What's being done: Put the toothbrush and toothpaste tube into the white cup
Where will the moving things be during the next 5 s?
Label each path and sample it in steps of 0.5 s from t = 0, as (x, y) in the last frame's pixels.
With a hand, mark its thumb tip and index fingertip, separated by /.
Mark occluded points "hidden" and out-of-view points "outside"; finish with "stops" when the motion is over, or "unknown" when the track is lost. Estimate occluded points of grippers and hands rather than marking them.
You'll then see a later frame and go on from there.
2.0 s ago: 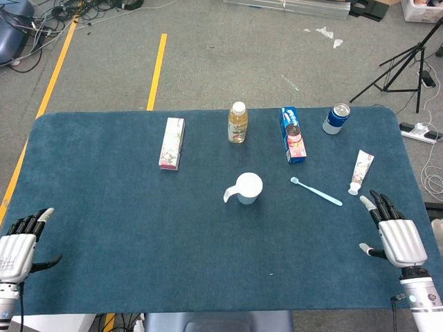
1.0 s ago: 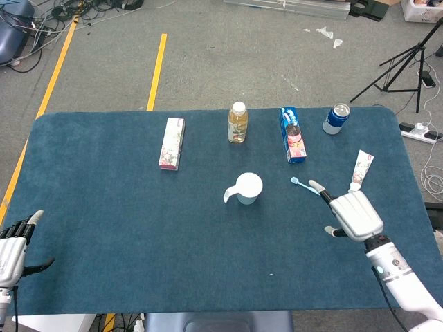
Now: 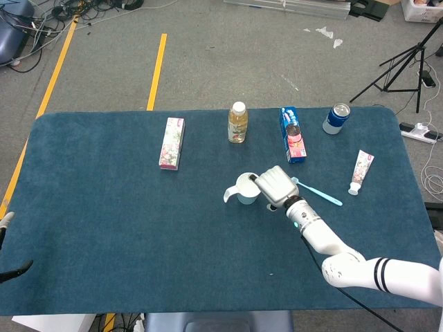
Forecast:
white cup with handle: (246, 188) (246, 188) (246, 188) (246, 189) (258, 186) (277, 198) (306, 213) (310, 223) (313, 226) stops
left hand: (33, 261)/(13, 213) (31, 261)/(11, 213) (30, 261)/(10, 213) (31, 261)/(11, 213) (32, 262)/(12, 214) (36, 262)/(19, 215) (41, 263)/(26, 216) (42, 263)/(28, 216) stops
right hand: (268, 207)/(251, 178) (261, 207)/(246, 181) (258, 203)/(245, 182) (257, 201)/(246, 185) (263, 202)/(254, 185) (285, 213)/(276, 196) (311, 230)/(303, 212) (317, 238)/(309, 220) (318, 241)/(308, 220) (321, 237)/(310, 214) (331, 223)/(321, 201)

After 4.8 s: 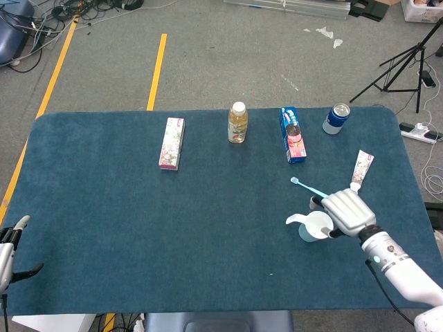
right hand: (323, 230)/(311, 206) (343, 213)/(336, 194) (356, 212)/(345, 199) (351, 216)/(339, 204) (347, 215)/(337, 204) (347, 207)/(338, 194) (346, 200)/(338, 185) (339, 200)/(333, 181) (331, 197)/(325, 179) (325, 198)/(320, 181) (321, 198)/(316, 184)

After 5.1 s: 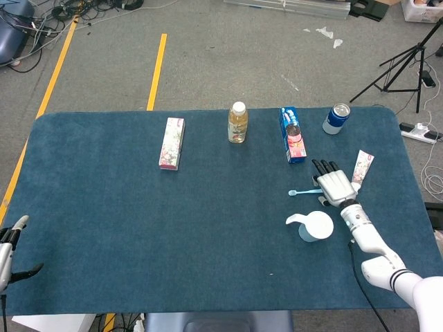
light blue toothbrush: (316, 191) (316, 191) (316, 191) (316, 192) (316, 192) (318, 189) (319, 184) (318, 183) (315, 199) (311, 216) (310, 223)
right hand: (320, 198)/(315, 184) (315, 197)/(311, 185) (314, 196)/(309, 185) (314, 196)/(312, 189) (315, 196)/(314, 190) (317, 192)/(316, 186) (317, 187)/(318, 181) (317, 187)/(317, 180) (314, 203)/(315, 195) (311, 221)/(311, 213) (312, 227)/(309, 218)

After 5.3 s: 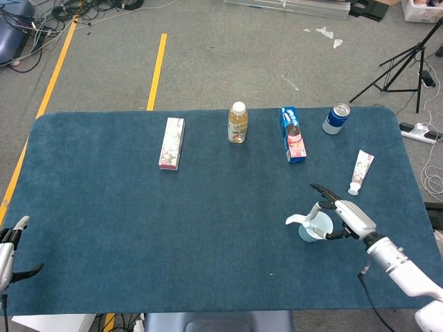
white toothpaste tube: (361, 172) (361, 172) (361, 172) (361, 172) (361, 172) (361, 172) (358, 171) (352, 171) stops
right hand: (314, 229)/(307, 219) (322, 228)/(315, 210) (353, 214)/(351, 186) (377, 206)/(382, 177) (375, 207)/(382, 183) (366, 206)/(373, 185) (354, 206)/(360, 184) (335, 206)/(339, 183) (331, 201)/(331, 180) (345, 188)/(341, 169) (351, 180)/(347, 159)

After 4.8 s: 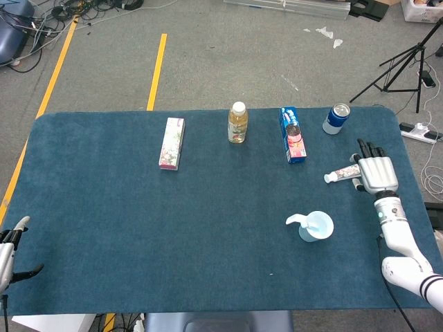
white toothpaste tube: (350, 172) (350, 172) (350, 172) (350, 173) (351, 175) (350, 176) (341, 175) (338, 174) (332, 176) (330, 179) (334, 203)
right hand: (354, 180)/(352, 160) (350, 181)/(345, 160) (347, 182)/(342, 162) (342, 184)/(337, 165) (342, 186)/(338, 169) (342, 186)/(338, 171) (338, 183)/(334, 169) (337, 181)/(334, 169) (333, 182)/(332, 170) (333, 187)/(332, 172) (338, 210)/(337, 195)

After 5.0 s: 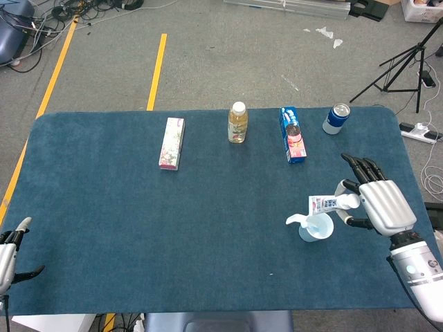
white toothpaste tube: (334, 203) (341, 216) (341, 221) (337, 222) (330, 223) (325, 224) (321, 223) (319, 223) stops
right hand: (338, 210)/(337, 195) (345, 222)/(343, 208) (344, 226)/(343, 213) (340, 227)/(339, 213) (332, 227)/(331, 214) (323, 231)/(325, 213) (314, 238)/(319, 210) (312, 236)/(311, 208) (313, 235)/(308, 208) (317, 235)/(309, 205) (326, 233)/(313, 199)

